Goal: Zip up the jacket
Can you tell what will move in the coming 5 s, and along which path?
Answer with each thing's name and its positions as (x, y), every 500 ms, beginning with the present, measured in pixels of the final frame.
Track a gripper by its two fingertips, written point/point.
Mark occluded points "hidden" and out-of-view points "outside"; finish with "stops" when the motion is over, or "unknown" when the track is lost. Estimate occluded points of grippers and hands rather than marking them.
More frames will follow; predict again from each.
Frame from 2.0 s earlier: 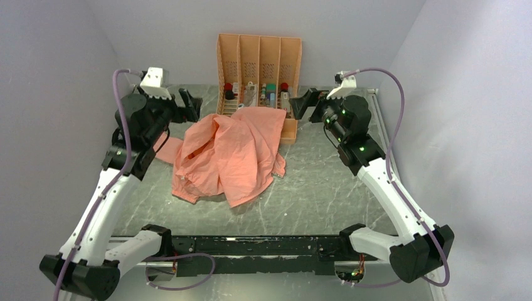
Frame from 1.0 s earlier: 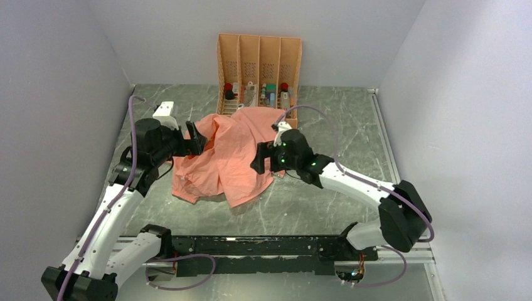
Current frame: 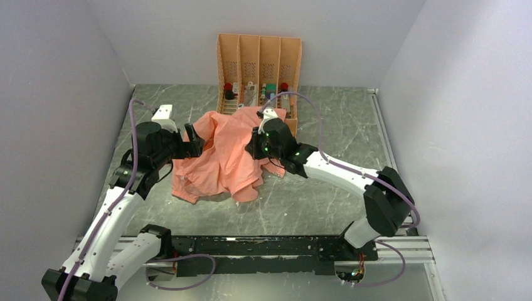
salmon pink jacket: (226, 153) (227, 149) (230, 141) (247, 130) (257, 129) (280, 137) (320, 143) (307, 152) (285, 165) (275, 173) (273, 173)
robot's left gripper: (181, 141)/(204, 141) (180, 141)/(204, 141) (181, 141)/(204, 141) (197, 141)/(217, 142) (233, 130)/(248, 133) (284, 137)/(297, 142) (333, 130)/(341, 136) (275, 135)/(295, 141) (198, 134)/(223, 132) (184, 131)/(211, 128) (190, 131)/(217, 130)
robot's right gripper: (246, 148)/(246, 148) (241, 114)/(241, 114) (252, 71)/(252, 71) (279, 50)/(279, 50) (292, 56)/(292, 56) (308, 62)/(309, 62) (325, 64)/(325, 64) (281, 88)/(281, 88) (235, 127)/(235, 126) (215, 165)/(224, 156) (246, 154)/(262, 145)

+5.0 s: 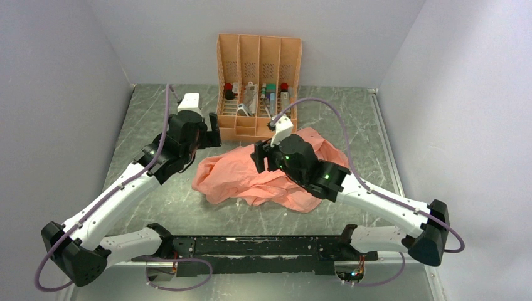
salmon pink jacket: (273, 173) (273, 173) (273, 173) (273, 173) (273, 173) (273, 168) (279, 153) (287, 131) (298, 126) (306, 133) (288, 159)
robot's left gripper: (191, 131)/(218, 131) (194, 132)/(220, 132) (196, 135)/(221, 135) (196, 135)/(222, 136) (195, 135)/(221, 135) (195, 135)/(221, 136) (194, 134)/(220, 135) (186, 119)/(213, 121) (180, 116)/(208, 119) (182, 116)/(209, 118) (187, 122)/(214, 124)
robot's right gripper: (252, 154)/(269, 145) (278, 156)/(301, 157) (291, 153)/(310, 162) (293, 152)/(307, 165) (302, 146)/(309, 155) (303, 124)/(303, 124) (292, 70)/(292, 70) (304, 4)/(304, 4) outside outside outside

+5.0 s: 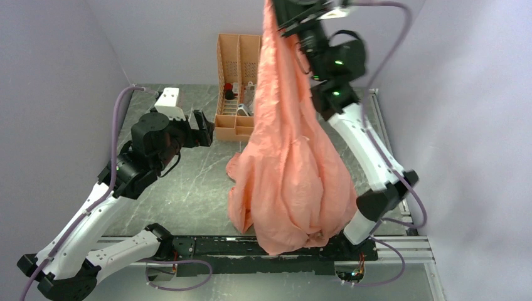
salmon pink jacket: (288, 158) (275, 176) (276, 178) (277, 179) (277, 180) (277, 180) (277, 180) (277, 180) (274, 173) (268, 160) (258, 153)
robot's left gripper: (187, 121)/(214, 124) (202, 133)/(227, 134) (216, 145)/(238, 145) (217, 153)/(239, 152) (217, 160)/(239, 159) (220, 163)/(235, 163) (227, 163)/(228, 163) (226, 165)/(227, 165) (225, 156)/(226, 156) (219, 127)/(220, 127) (215, 104)/(216, 105)
robot's right gripper: outside (241, 48)/(241, 48) (240, 52)/(247, 52) (250, 85)/(267, 84) (276, 115)/(293, 114) (285, 134)/(300, 134) (281, 139)/(295, 140) (283, 143)/(288, 144) (286, 129)/(286, 129) (288, 108)/(288, 108) (311, 101)/(311, 101)

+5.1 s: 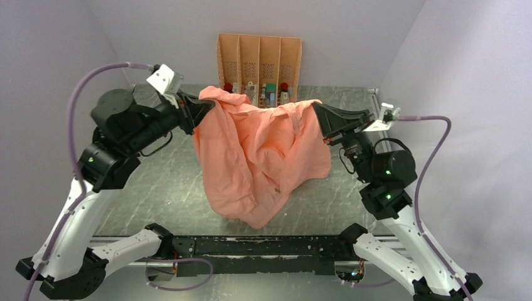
salmon pink jacket: (257, 152) (254, 152) (254, 164) (250, 133) (251, 146) stops
robot's left gripper: (213, 101)/(214, 102) (204, 84)/(205, 85) (225, 97)/(226, 97) (220, 63)/(221, 63) (197, 90)/(216, 89) (193, 119)/(211, 117) (208, 153)/(223, 151) (212, 168)/(231, 167) (212, 174)/(227, 173) (219, 173)/(220, 173) (221, 164)/(222, 164)
robot's right gripper: (315, 102)/(315, 102) (327, 95)/(328, 95) (296, 98)/(296, 98) (295, 71)/(295, 71) (284, 87)/(303, 90) (275, 115)/(292, 115) (258, 152)/(272, 150) (256, 162)/(270, 160) (258, 165)/(273, 163) (258, 165)/(271, 163) (247, 169)/(258, 167)

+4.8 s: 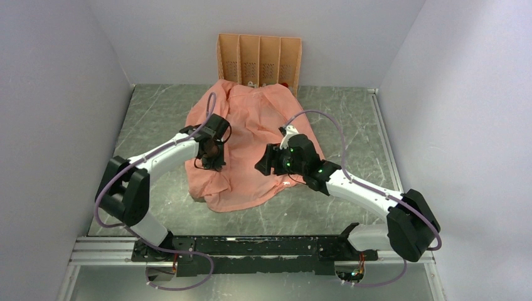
robot's left gripper: (219, 170)/(220, 170) (221, 166)/(222, 166) (224, 169)/(225, 169) (225, 169)/(225, 169) (225, 170)/(226, 170) (224, 170)/(225, 170) (223, 169)/(225, 169) (211, 164)/(223, 163) (212, 171)/(222, 171) (222, 176)/(229, 176) (228, 177)/(233, 178)
robot's right gripper: (255, 166)/(268, 164) (244, 170)/(255, 168) (235, 176)/(244, 176) (229, 181)/(238, 182) (226, 181)/(232, 182) (227, 180)/(230, 180) (228, 179)/(228, 179) (226, 173)/(226, 173) (224, 168)/(224, 168) (229, 168)/(229, 168) (230, 170)/(230, 170)

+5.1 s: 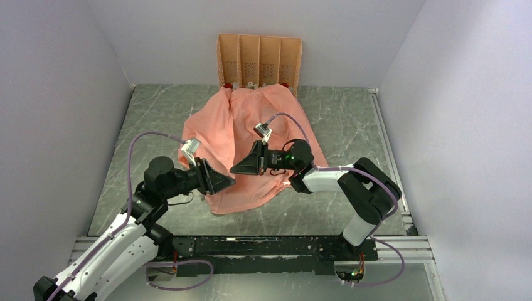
robot's left gripper: (229, 178)/(234, 180) (232, 179)/(234, 180) (232, 179)/(234, 180) (234, 180)/(234, 180) (233, 178)/(234, 179) (229, 166)/(230, 166) (221, 143)/(222, 143) (218, 145)/(219, 146) (217, 150)/(218, 150) stops
robot's right gripper: (230, 170)/(230, 170) (230, 170)/(230, 170) (231, 171)/(231, 171) (232, 174)/(232, 174) (235, 172)/(236, 172) (256, 166)/(265, 164) (283, 170)/(295, 169) (287, 176)/(301, 176) (287, 181)/(300, 182) (291, 181)/(298, 181) (293, 179)/(293, 179)

